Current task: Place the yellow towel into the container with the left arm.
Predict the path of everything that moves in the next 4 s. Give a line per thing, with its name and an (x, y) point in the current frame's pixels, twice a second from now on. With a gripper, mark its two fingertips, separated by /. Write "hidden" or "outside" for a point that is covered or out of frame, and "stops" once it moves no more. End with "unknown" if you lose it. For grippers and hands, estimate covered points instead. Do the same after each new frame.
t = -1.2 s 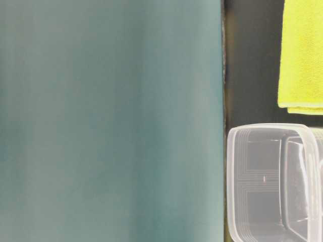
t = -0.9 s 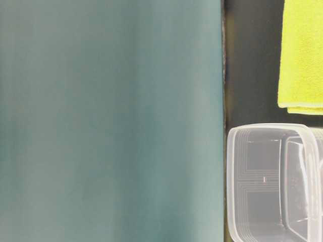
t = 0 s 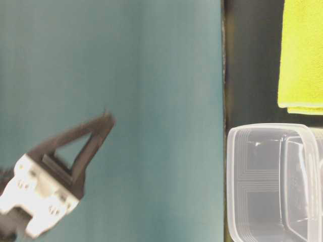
yellow towel: (304, 56) (304, 56) (304, 56) (297, 51) (246, 82) (172, 158) (191, 184) (225, 185) (279, 187)
black robot gripper: (114, 120)/(110, 114) (217, 56)/(215, 50) (308, 37)/(307, 22) (307, 32)/(306, 14) (241, 70)/(239, 66) (165, 165)/(161, 161) (184, 194)/(181, 190) (210, 194)/(203, 187) (231, 199)/(208, 178)

